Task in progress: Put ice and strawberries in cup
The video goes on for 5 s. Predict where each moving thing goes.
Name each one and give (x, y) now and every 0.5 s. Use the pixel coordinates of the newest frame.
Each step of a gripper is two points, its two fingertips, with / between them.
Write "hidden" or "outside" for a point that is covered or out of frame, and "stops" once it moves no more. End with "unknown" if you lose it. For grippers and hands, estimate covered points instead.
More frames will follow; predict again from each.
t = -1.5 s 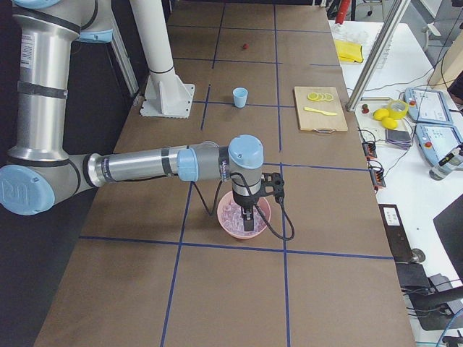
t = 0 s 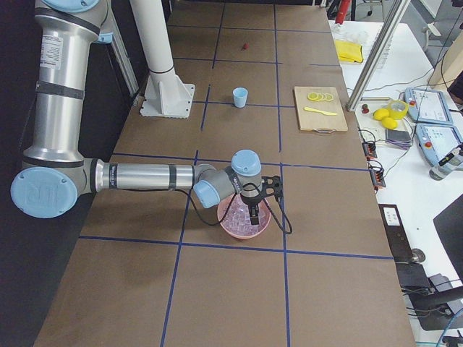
clear ice cube: (247, 222) (247, 222) (247, 222) (247, 222) (247, 222) (247, 219) (253, 198) (262, 167) (268, 136) (261, 102) hidden
left gripper: (255, 224)/(254, 218) (254, 225)/(253, 218) (253, 226)/(252, 219) (251, 226)/(250, 220) (249, 226)/(249, 220) (249, 223)/(248, 218) (255, 201)/(254, 197) (263, 170)/(264, 166) (270, 139)/(271, 135) (262, 105)/(264, 101) (255, 98)/(256, 94)

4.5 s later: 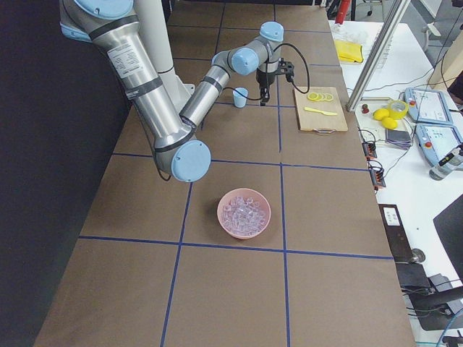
left gripper: (263, 105)/(264, 101) (255, 98)/(256, 94) (248, 91)/(249, 87) (246, 88)/(246, 85) (249, 90)/(249, 87) (252, 92)/(252, 89) (257, 117)/(256, 114) (264, 154)/(262, 150) (269, 186)/(266, 182) (266, 195)/(263, 191) (263, 204)/(260, 199)

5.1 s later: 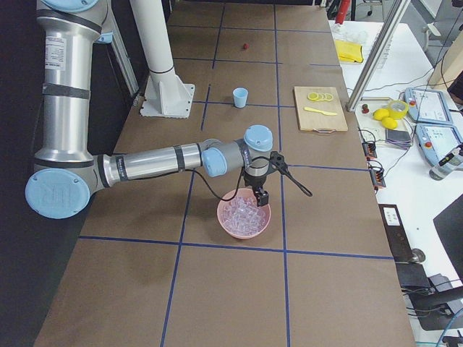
clear ice cube: (247, 211) (247, 211) (247, 211) (247, 211) (247, 211) (247, 207) (249, 194) (253, 166) (258, 138) (249, 112) (241, 91)
left gripper: (263, 205)/(260, 200) (261, 210)/(258, 205) (258, 211)/(254, 207) (254, 212)/(251, 208) (251, 213)/(247, 209) (250, 209)/(246, 206) (251, 195)/(248, 192) (255, 168)/(253, 165) (259, 140)/(258, 137) (251, 114)/(250, 111) (243, 92)/(241, 89)

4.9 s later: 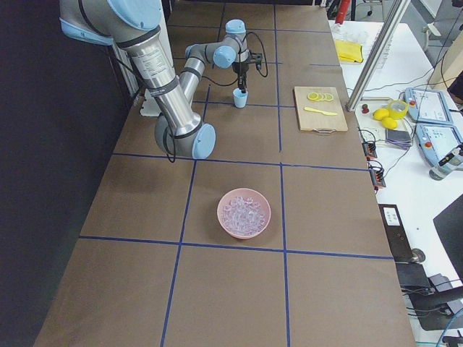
left gripper: (243, 93)/(242, 90) (241, 91)/(240, 88) (239, 89)/(238, 86) (241, 95)/(240, 92) (248, 111)/(247, 107) (253, 131)/(252, 128) (254, 170)/(252, 166) (248, 198)/(246, 192) (242, 221)/(240, 216) stops

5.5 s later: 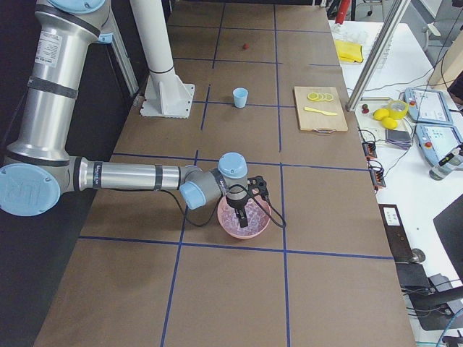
clear ice cube: (239, 222) (239, 222) (239, 222) (239, 219) (243, 205) (247, 192) (257, 158) (259, 123) (253, 94) (245, 86) (241, 82)
left gripper: (244, 226)/(241, 220) (243, 225)/(240, 220) (242, 224)/(240, 219) (243, 220)/(240, 216) (248, 207)/(245, 203) (253, 193)/(249, 189) (263, 159)/(260, 155) (264, 125)/(262, 122) (256, 96)/(256, 92) (248, 88)/(247, 84) (243, 84)/(242, 81)

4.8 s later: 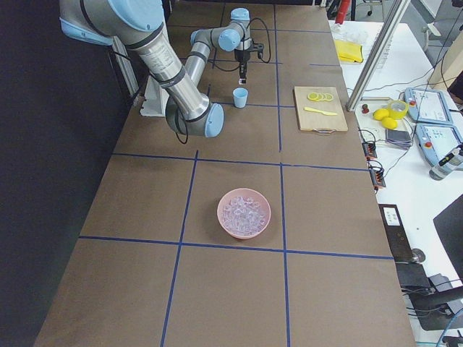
left gripper: (243, 83)/(242, 80) (244, 85)/(243, 82) (244, 86)/(243, 83) (257, 101)/(257, 97) (277, 128)/(278, 124) (275, 179)/(274, 174) (268, 216)/(265, 210) (253, 232)/(251, 225) stops
right gripper: outside outside outside outside outside outside outside (254, 22)/(256, 20) (250, 31)/(253, 28) (247, 40)/(249, 37) (243, 48)/(246, 45)

